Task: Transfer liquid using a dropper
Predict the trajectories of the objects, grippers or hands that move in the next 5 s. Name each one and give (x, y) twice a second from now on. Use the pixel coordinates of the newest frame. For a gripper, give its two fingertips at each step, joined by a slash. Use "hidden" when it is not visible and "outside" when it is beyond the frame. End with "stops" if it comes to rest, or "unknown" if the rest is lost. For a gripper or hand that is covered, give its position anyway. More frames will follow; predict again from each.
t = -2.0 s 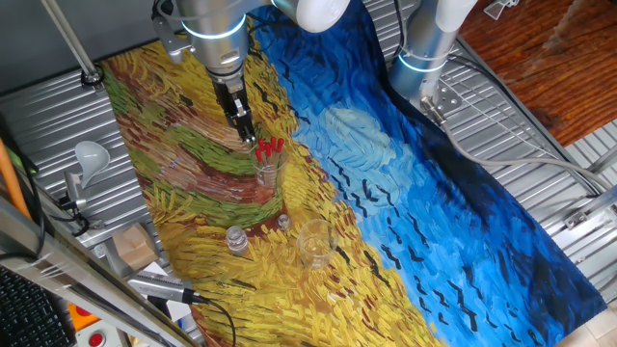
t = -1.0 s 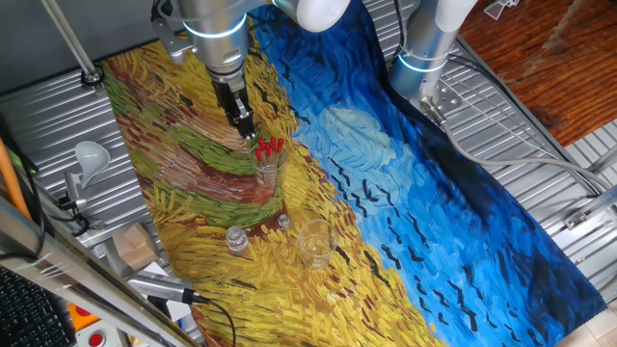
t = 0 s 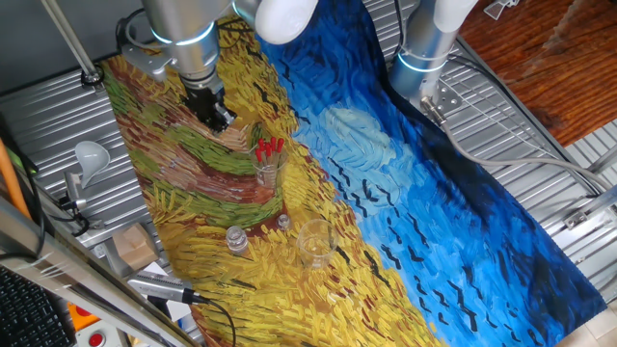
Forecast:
gripper: (217, 134)/(216, 133) (217, 134)/(217, 134) (218, 134)/(218, 134) (237, 131)/(237, 131) (263, 129)/(263, 129) (263, 130)/(263, 130) (270, 131)/(270, 131) (282, 136)/(275, 133) (286, 141)/(279, 137) stops

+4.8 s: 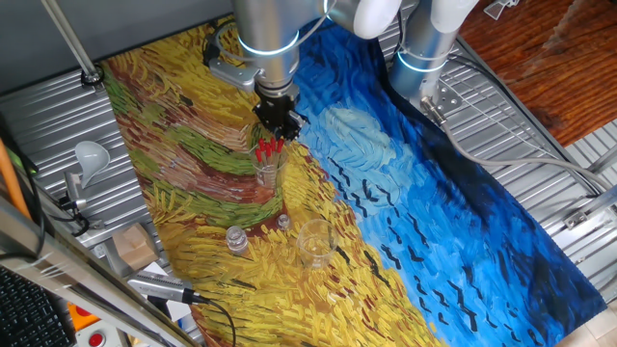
glass dropper with red bulb: (276, 161) (276, 161) (275, 162) (274, 158) (273, 155) (273, 151) (272, 146) (272, 141) (273, 141) (272, 144) (271, 150)
gripper: (286, 142)/(279, 139) (285, 142)/(278, 139) (283, 144)/(276, 141) (281, 144)/(277, 142) (278, 141)/(278, 141) (275, 132)/(275, 132) (272, 121)/(272, 121) (272, 122)/(271, 122) (272, 121)/(272, 121) (279, 117)/(278, 117) (275, 128)/(275, 128)

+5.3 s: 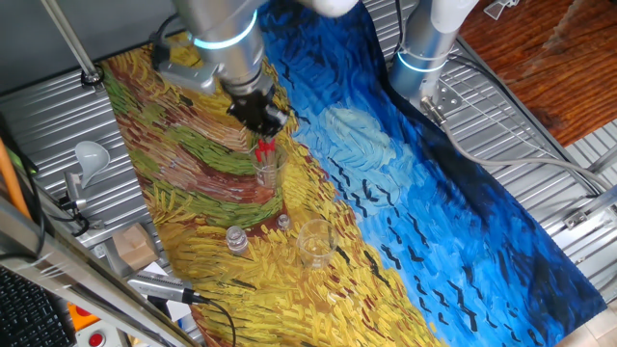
glass dropper with red bulb: (270, 153) (269, 155) (268, 155) (266, 156) (264, 156) (249, 168) (239, 177) (238, 179) (237, 179) (229, 188) (229, 195)
gripper: (266, 139)/(266, 139) (268, 137)/(267, 137) (267, 138)/(267, 138) (267, 138)/(266, 138) (263, 139)/(262, 139) (244, 151)/(244, 151) (234, 162)/(233, 161) (236, 160)/(235, 160) (234, 161)/(233, 161) (226, 170)/(226, 170) (226, 178)/(226, 178)

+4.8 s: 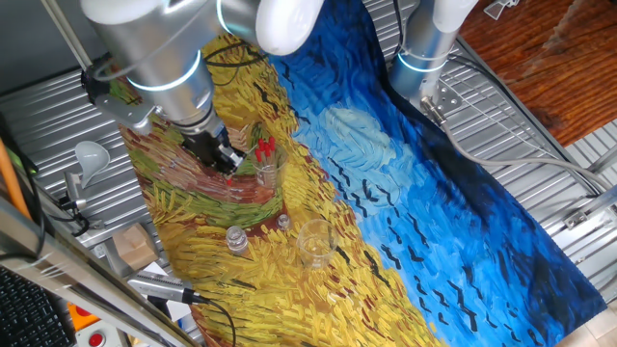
glass dropper with red bulb: (229, 192) (229, 200) (230, 202) (231, 206) (232, 208) (232, 206) (233, 204) (235, 205) (238, 206) stops
gripper: (227, 175)/(227, 174) (227, 183)/(226, 183) (228, 187)/(227, 186) (228, 191)/(227, 191) (228, 192)/(227, 192) (229, 190)/(228, 190) (230, 188)/(230, 188) (233, 190)/(233, 190) (236, 189)/(236, 189) (236, 193)/(235, 192) (236, 197)/(236, 197)

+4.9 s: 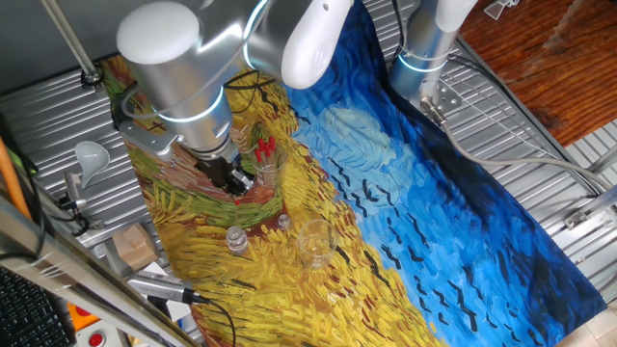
glass dropper with red bulb: (238, 210) (238, 213) (238, 216) (238, 217) (237, 219) (237, 222) (237, 223) stops
gripper: (236, 195)/(236, 195) (237, 200)/(237, 200) (238, 201)/(237, 201) (237, 203)/(237, 203) (237, 206)/(236, 206) (236, 208)/(235, 208) (234, 211)/(234, 211) stops

